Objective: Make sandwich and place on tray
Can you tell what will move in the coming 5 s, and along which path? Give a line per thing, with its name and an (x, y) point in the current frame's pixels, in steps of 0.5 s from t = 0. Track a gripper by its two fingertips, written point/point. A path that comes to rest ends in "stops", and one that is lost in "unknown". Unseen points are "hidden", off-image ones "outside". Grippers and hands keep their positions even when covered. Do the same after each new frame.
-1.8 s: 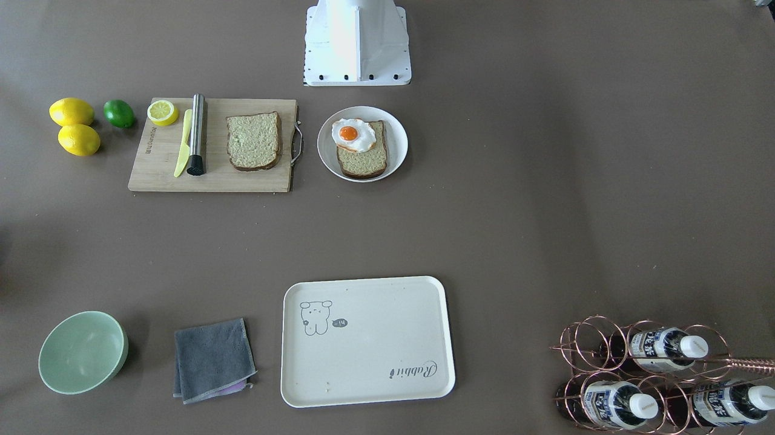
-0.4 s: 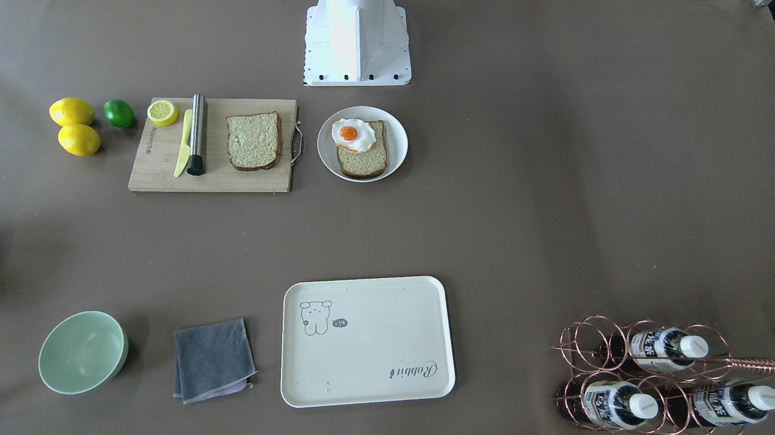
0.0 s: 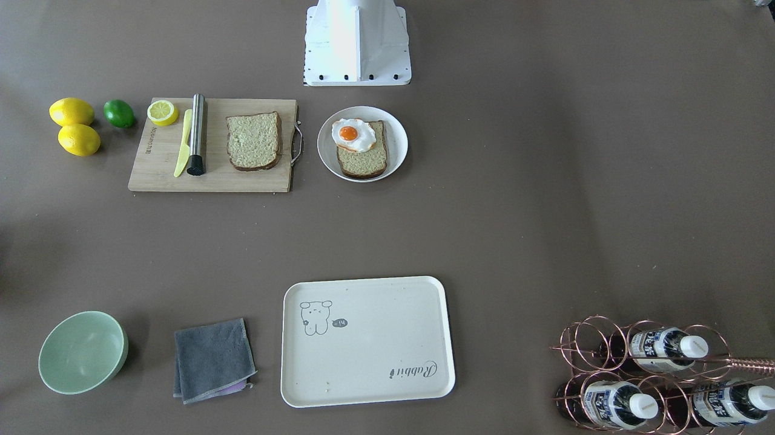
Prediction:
robot's left gripper: outside outside outside outside outside outside outside outside outside/(747, 179) (760, 212)/(720, 201) (721, 226)/(684, 218)
robot's right gripper: outside outside outside outside outside outside outside outside outside outside (22, 231)/outside

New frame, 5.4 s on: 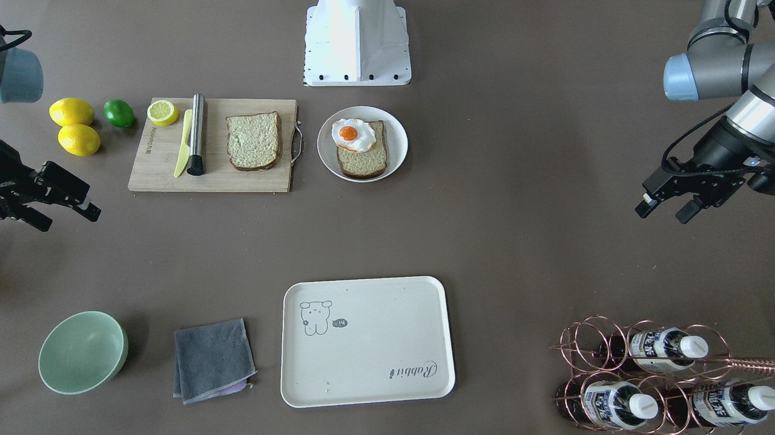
plain bread slice: (253, 141) (253, 141) (253, 141) (253, 141) (253, 141) (253, 141) (253, 141) (252, 140) (265, 139) (292, 136) (319, 133)
robot's left gripper: (679, 221)/(641, 215) (625, 197)/(584, 189) (576, 189)/(537, 184) (564, 186)/(525, 182) (563, 187)/(525, 182) (563, 187)/(525, 182) (564, 187)/(525, 182) stops
robot's right gripper: (96, 217)/(50, 226) (172, 178)/(130, 186) (239, 153)/(199, 160) (243, 146)/(208, 150) (246, 144)/(214, 147) (246, 147)/(216, 150) (248, 146)/(223, 148) (246, 148)/(224, 150) (242, 144)/(237, 145) (252, 139)/(247, 140) (307, 136)/(303, 137)

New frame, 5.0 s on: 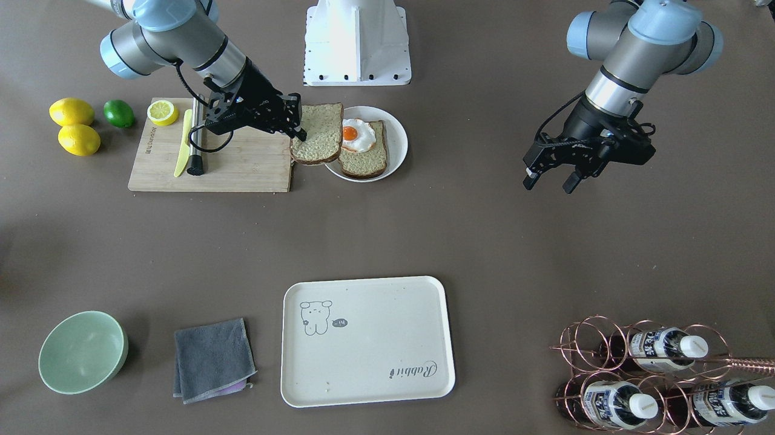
plain bread slice: (317, 133) (333, 133) (349, 133) (361, 133) stops
robot's left gripper: (564, 191)/(527, 188) (565, 192)/(528, 188) (566, 193)/(529, 189) (566, 193)/(529, 190) (565, 193)/(527, 190) (521, 189)/(484, 184) (460, 167)/(425, 162) (428, 147)/(400, 141) (415, 138)/(398, 135) (407, 141)/(392, 138) (400, 143)/(395, 142)
robot's right gripper: (303, 138)/(300, 139) (342, 126)/(339, 127) (348, 132)/(344, 133) (346, 138)/(342, 139) (356, 133)/(330, 139) (343, 142)/(306, 149) (285, 173)/(247, 176) (261, 181)/(224, 183) stops

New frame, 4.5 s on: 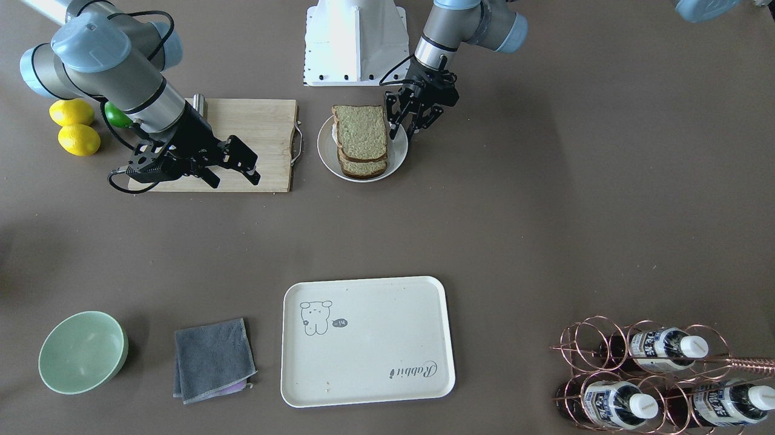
plain bread slice: (361, 133) (357, 130) (356, 131) (358, 138) (360, 156) (362, 196) (365, 254) (369, 312) (369, 341) stops
white round plate: (362, 144) (358, 141) (357, 144) (360, 151) (363, 170) (365, 209) (370, 267) (375, 324) (376, 352) (372, 348) (369, 346)
dark-crusted bread slice: (362, 149) (357, 146) (357, 149) (360, 156) (363, 175) (367, 215) (373, 272) (378, 329) (379, 357) (375, 353) (372, 350)
fried egg: (354, 134) (350, 132) (350, 134) (352, 140) (352, 159) (349, 201) (352, 260) (355, 319) (355, 348) (352, 344) (350, 342)
robot's left gripper: (407, 141)/(392, 138) (400, 143)/(395, 142) (398, 140)/(397, 140) (401, 142)/(400, 142) (407, 157)/(406, 157) (404, 192)/(403, 192) (405, 259)/(404, 260) (420, 312)/(419, 313) (408, 311)/(407, 312) (409, 309)/(407, 311) (420, 306)/(406, 317)
robot's right gripper: (256, 181)/(219, 184) (255, 182)/(218, 184) (255, 182)/(218, 184) (253, 181)/(216, 184) (248, 179)/(211, 181) (241, 181)/(205, 182) (239, 183)/(203, 185) (239, 185)/(202, 187) (236, 190)/(198, 192) stops

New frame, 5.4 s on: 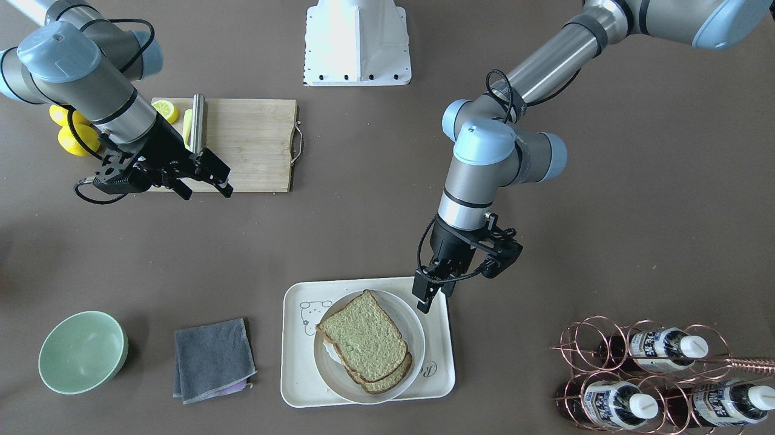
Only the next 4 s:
robot's left gripper: (443, 296)/(425, 309) (510, 238)/(472, 253) (615, 201)/(567, 214) outside/(723, 195) outside outside outside outside outside
robot's right gripper: (228, 194)/(191, 196) (190, 210)/(148, 210) (76, 230)/(19, 229) outside outside outside outside stops

